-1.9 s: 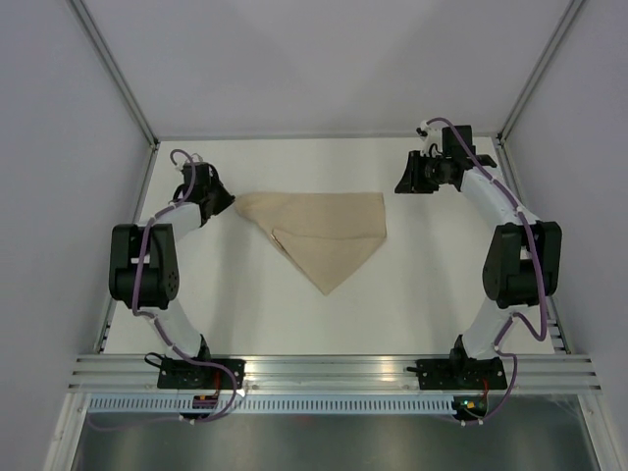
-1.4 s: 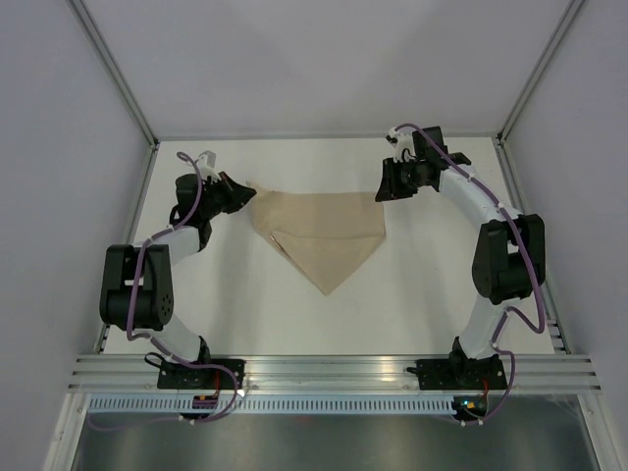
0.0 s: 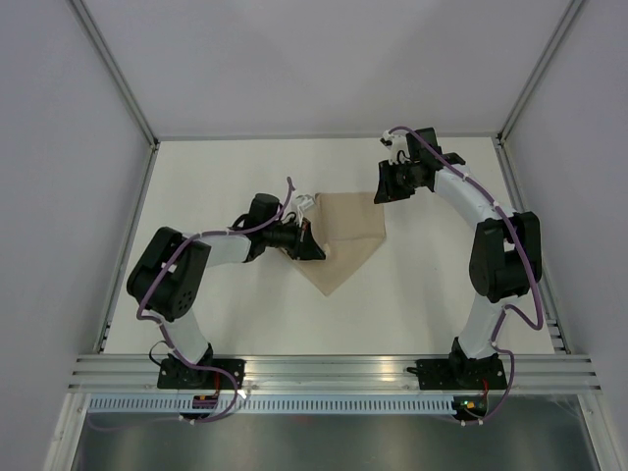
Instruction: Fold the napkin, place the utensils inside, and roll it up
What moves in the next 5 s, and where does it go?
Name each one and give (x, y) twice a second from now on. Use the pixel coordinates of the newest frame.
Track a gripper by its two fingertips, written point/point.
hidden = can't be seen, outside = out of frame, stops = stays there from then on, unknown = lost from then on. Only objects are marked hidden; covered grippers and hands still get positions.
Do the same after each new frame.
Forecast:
robot's left gripper: (325, 257)/(325, 257) (324, 269)/(324, 269) (323, 277)/(324, 278) (324, 277)/(327, 279) (316, 229)/(318, 231) (288, 215)/(288, 215) (286, 227)/(286, 227) (286, 243)/(286, 243) (285, 255)/(285, 255) (281, 236)/(283, 236) (271, 191)/(280, 191)
robot's right gripper: (376, 201)/(380, 199) (375, 202)/(380, 201) (375, 203)/(379, 202) (373, 205)/(377, 204) (377, 215)/(382, 214) (382, 255)/(387, 253) (377, 255)/(382, 253) (368, 234)/(372, 233) (363, 222)/(367, 220) (377, 222)/(385, 219) (374, 210)/(384, 197)

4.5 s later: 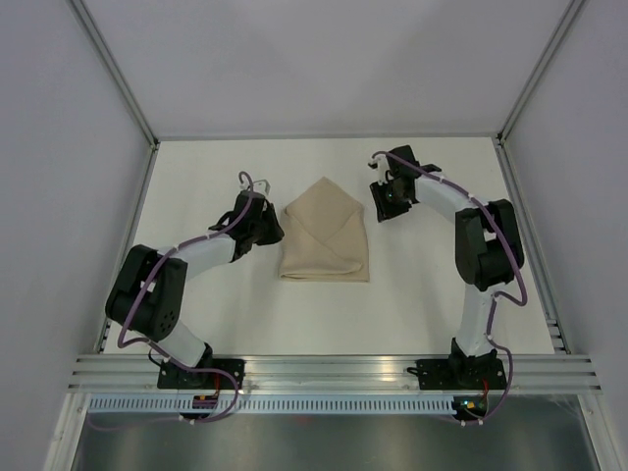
robot's left gripper: (281, 234)/(283, 234) (270, 190)/(279, 189) (250, 188)/(261, 187) (248, 194)/(259, 192) (248, 198)/(259, 197) (248, 202)/(259, 201) (247, 207)/(257, 208) (256, 220)/(264, 223) (292, 244)/(299, 249) (316, 266)/(323, 276) (324, 268)/(330, 283)
robot's right gripper: (380, 219)/(388, 216) (371, 216)/(381, 202) (337, 278)/(339, 256) (327, 288)/(326, 266) (322, 280)/(321, 265) (322, 276)/(321, 269) (324, 275)/(324, 271) (327, 273)/(327, 270) (331, 275)/(331, 272) stops

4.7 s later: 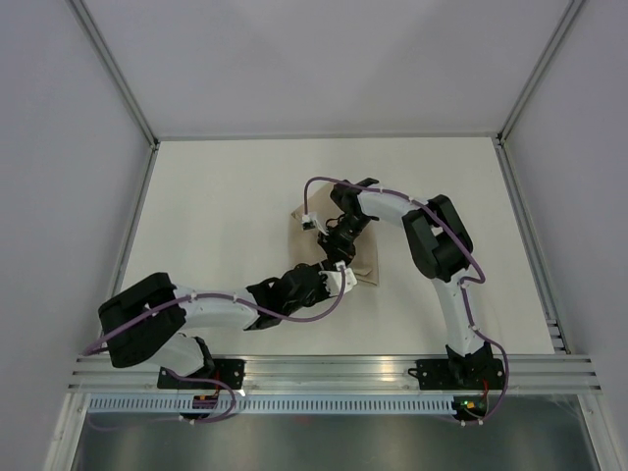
robot's left gripper: (323, 269)/(329, 281) (325, 267)/(330, 283) (329, 272)/(331, 278) (334, 278)/(335, 279) (339, 280)/(339, 280) (341, 279)/(341, 279) (342, 278)/(342, 278) (342, 278)/(342, 278) (340, 280)/(340, 280) (338, 276)/(340, 277) (324, 247)/(327, 249)
robot's right gripper: (332, 276)/(332, 274) (333, 277)/(333, 276) (334, 279)/(334, 277) (338, 280)/(339, 277) (349, 275)/(351, 268) (367, 260)/(370, 250) (369, 272)/(371, 255) (352, 288)/(350, 269) (345, 279)/(344, 273) stops

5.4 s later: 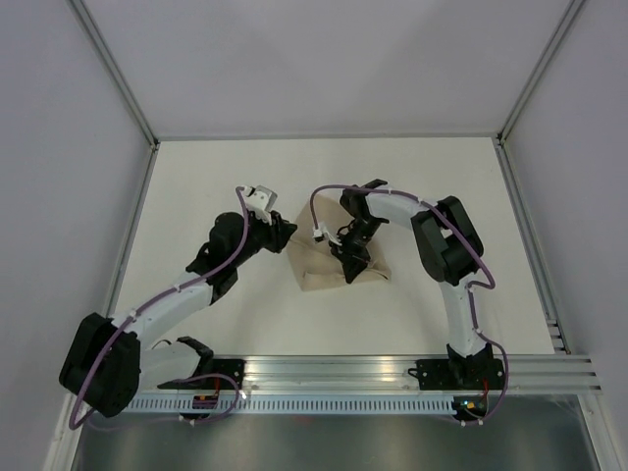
beige cloth napkin: (336, 248) (341, 250) (341, 251) (341, 251) (341, 251) (340, 250) (340, 250) (340, 251) (341, 255) (339, 259) (334, 261)
robot's left gripper: (291, 222)/(297, 225) (311, 242)/(318, 248) (342, 274)/(346, 284) (340, 280)/(344, 294) (341, 280)/(344, 288) (346, 285)/(346, 285) (349, 285)/(349, 285) (349, 284)/(349, 284) (347, 289)/(347, 289) (345, 292)/(345, 292) (339, 265)/(341, 268)
robot's right gripper: (347, 282)/(346, 279) (345, 286)/(345, 285) (344, 288)/(345, 287) (345, 287)/(345, 286) (345, 287)/(346, 286) (349, 285)/(350, 283) (359, 247)/(361, 241) (381, 266)/(383, 252) (364, 293)/(362, 273) (356, 290)/(355, 284) (356, 290)/(355, 285)

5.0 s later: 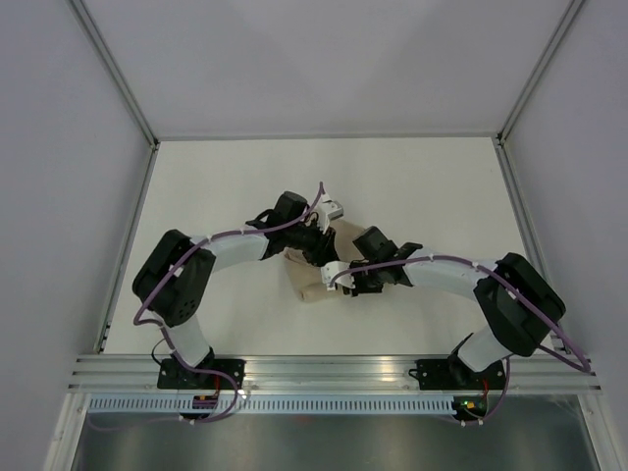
beige cloth napkin: (334, 261) (327, 258) (322, 258) (327, 266) (331, 269) (339, 270) (343, 269) (345, 264) (346, 267) (345, 270) (344, 273)
robot's left gripper: (338, 261)/(340, 264) (280, 211)/(288, 213) (298, 235)/(306, 240) (334, 280)/(338, 289) (335, 292)/(339, 306) (334, 286)/(339, 304) (347, 292)/(348, 298) (355, 292)/(355, 292) (357, 291)/(357, 291) (356, 293)/(356, 293) (352, 296)/(352, 296)
robot's right gripper: (356, 290)/(355, 285) (343, 289)/(343, 285) (336, 288)/(337, 285) (340, 300)/(341, 299) (343, 301)/(344, 300) (350, 301)/(351, 300) (355, 299)/(356, 299) (358, 289)/(360, 286) (380, 237)/(381, 229) (384, 282)/(386, 260) (371, 298)/(370, 275)

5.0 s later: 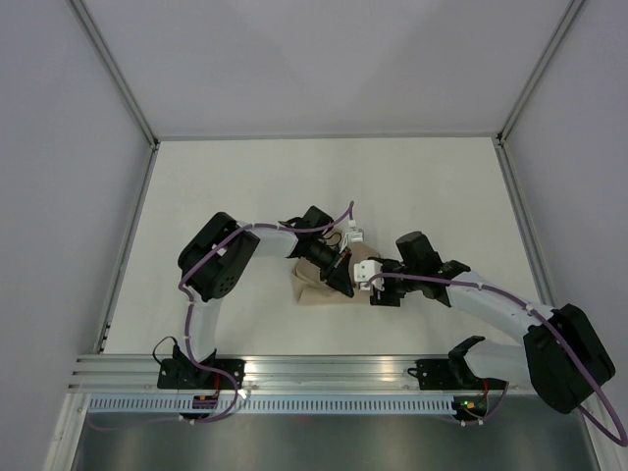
beige cloth napkin: (344, 273) (343, 274) (337, 273) (331, 271) (330, 271) (334, 271) (337, 272) (339, 273) (340, 275) (340, 276) (346, 278)
robot's left gripper: (352, 296)/(352, 296) (352, 297)/(352, 297) (345, 271)/(347, 274) (308, 207)/(315, 211) (298, 215)/(308, 221) (332, 262)/(341, 278) (338, 284)/(344, 306) (346, 285)/(351, 302) (356, 296)/(356, 299) (359, 295)/(360, 298) (361, 294)/(361, 295)
robot's right gripper: (371, 298)/(370, 275) (367, 303)/(365, 292) (363, 295)/(363, 291) (359, 297)/(358, 293) (352, 299)/(353, 298) (354, 301)/(355, 301) (358, 301)/(358, 300) (360, 300)/(361, 300) (364, 299)/(366, 298) (364, 276)/(367, 271) (385, 253)/(389, 242)

